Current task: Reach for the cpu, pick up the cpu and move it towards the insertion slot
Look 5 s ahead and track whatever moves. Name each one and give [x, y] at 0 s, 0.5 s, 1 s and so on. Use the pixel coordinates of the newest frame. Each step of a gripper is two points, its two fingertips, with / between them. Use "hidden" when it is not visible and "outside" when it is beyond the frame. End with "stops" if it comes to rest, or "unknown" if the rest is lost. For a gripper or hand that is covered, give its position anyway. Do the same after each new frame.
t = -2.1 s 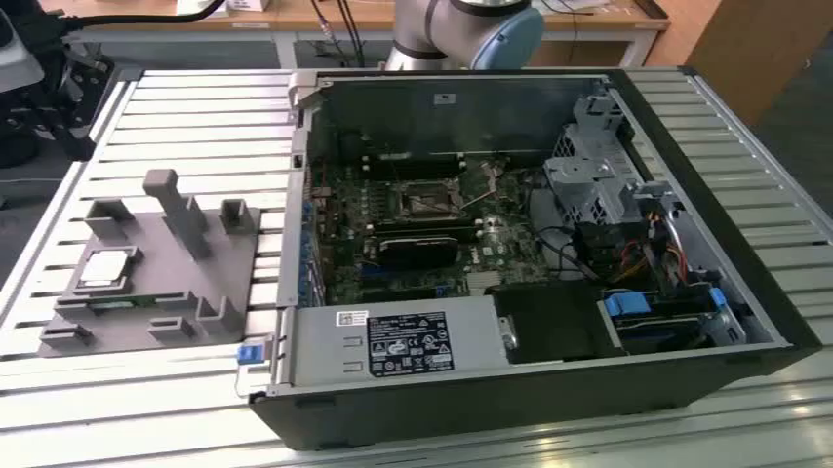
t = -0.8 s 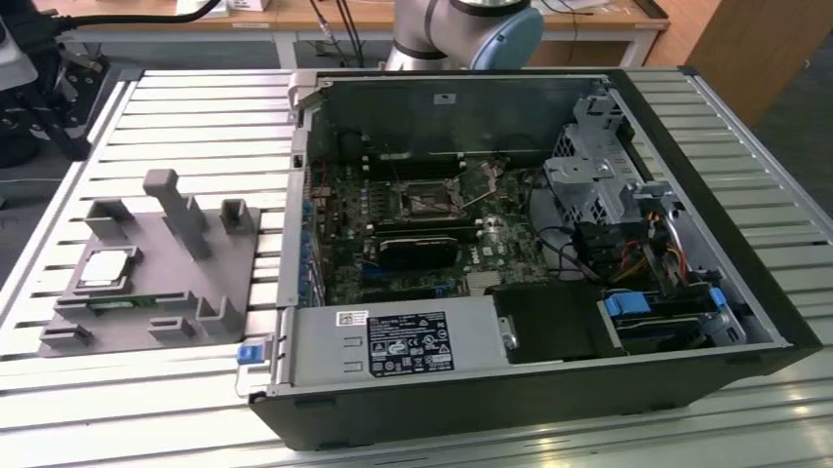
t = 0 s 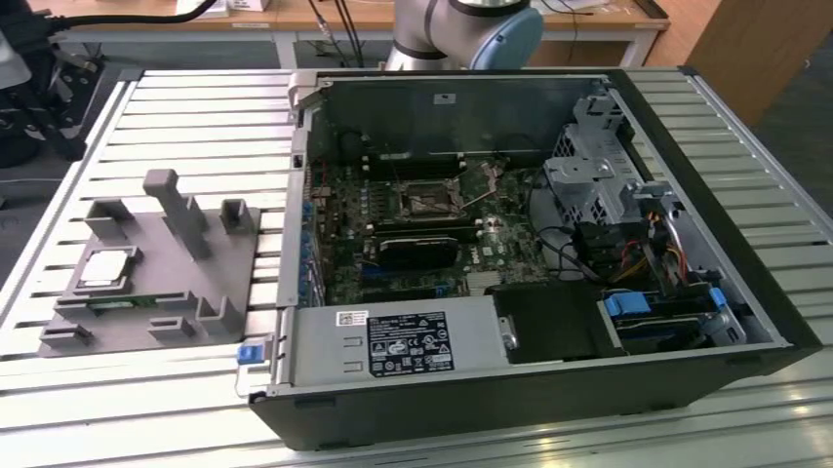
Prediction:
black robot gripper: [68, 159]/[0, 164] [65, 159]/[0, 164] [62, 159]/[0, 164] [60, 159]/[0, 164] [57, 159]/[0, 164] [55, 159]/[0, 164] [52, 159]/[0, 165] [50, 160]/[0, 165] [47, 160]/[0, 165] stops

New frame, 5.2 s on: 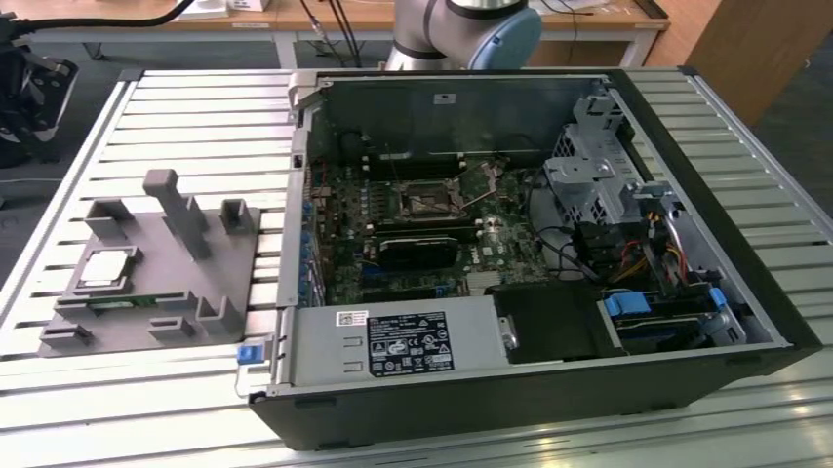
black robot gripper: [42, 161]/[0, 166] [39, 162]/[0, 167] [37, 163]/[0, 168] [34, 163]/[0, 169] [31, 164]/[0, 171] [28, 166]/[0, 173] [25, 167]/[0, 175] [36, 172]/[0, 182] [49, 178]/[0, 189] [64, 183]/[0, 196] [79, 187]/[0, 200]

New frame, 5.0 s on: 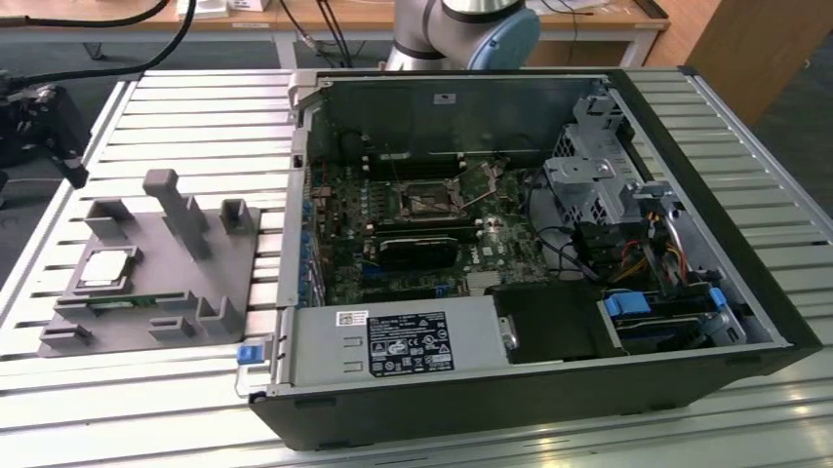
black robot gripper: [79, 187]/[0, 200] [83, 190]/[2, 202] [86, 193]/[3, 203] [88, 195]/[5, 204] [89, 197]/[6, 205] [91, 199]/[8, 206] [93, 201]/[11, 208] [95, 203]/[13, 209] stops

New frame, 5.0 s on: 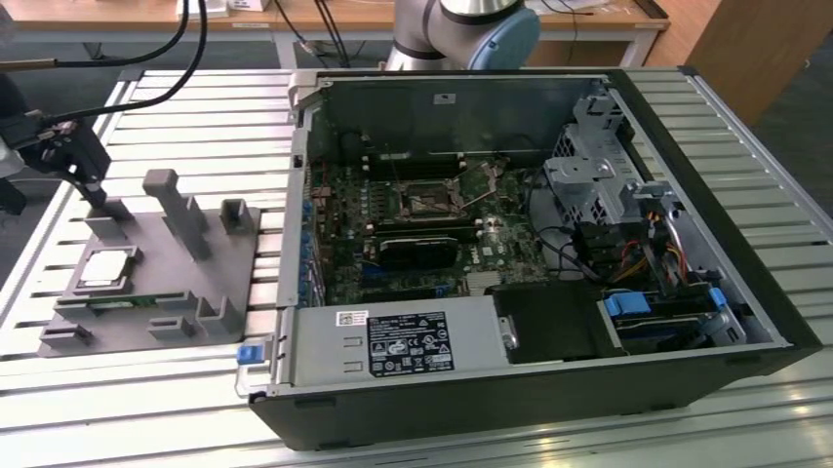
black robot gripper: [99, 208]/[17, 214] [100, 209]/[18, 215] [102, 211]/[19, 216] [102, 212]/[20, 217] [104, 213]/[22, 218] [104, 213]/[22, 220] [106, 215]/[24, 221] [106, 216]/[25, 222] [107, 218]/[27, 223] stops

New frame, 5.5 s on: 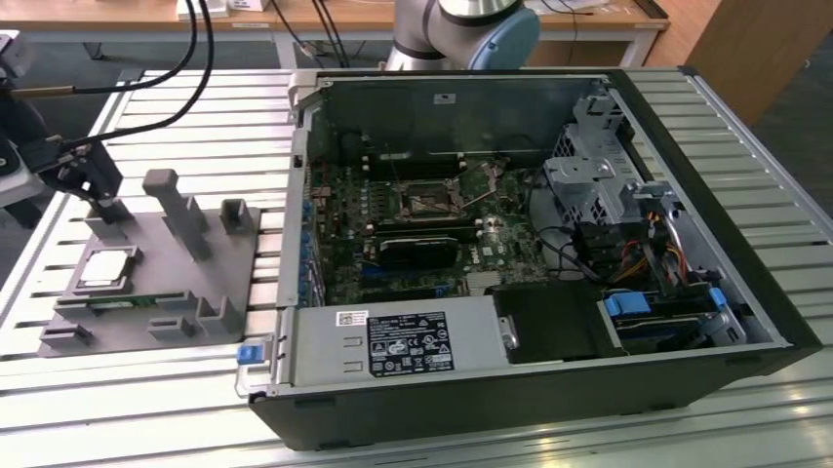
black robot gripper: [111, 222]/[31, 229] [112, 225]/[34, 232] [114, 228]/[36, 234] [116, 231]/[39, 237] [118, 235]/[41, 241] [120, 239]/[44, 245] [122, 243]/[47, 249] [125, 247]/[50, 252] [127, 252]/[54, 257] [129, 257]/[59, 262] [131, 262]/[64, 267]

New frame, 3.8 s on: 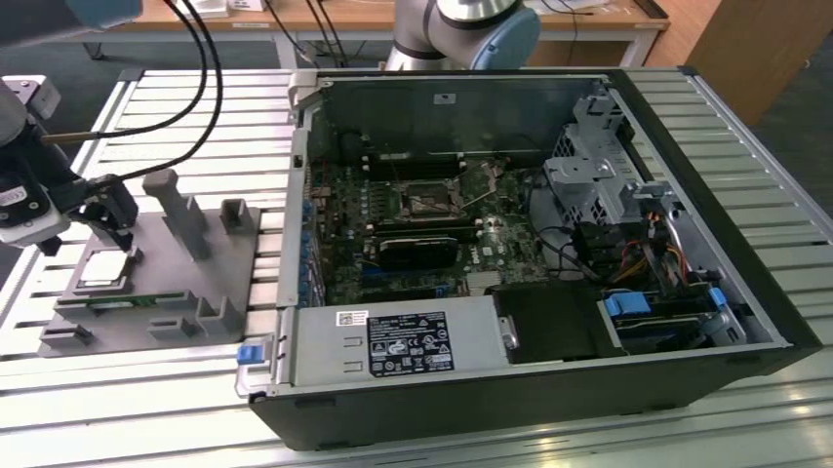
black robot gripper: [126, 250]/[52, 255] [128, 255]/[57, 260] [130, 260]/[62, 265] [131, 265]/[66, 269] [130, 269]/[69, 272] [129, 272]/[72, 274] [128, 274]/[74, 277] stops

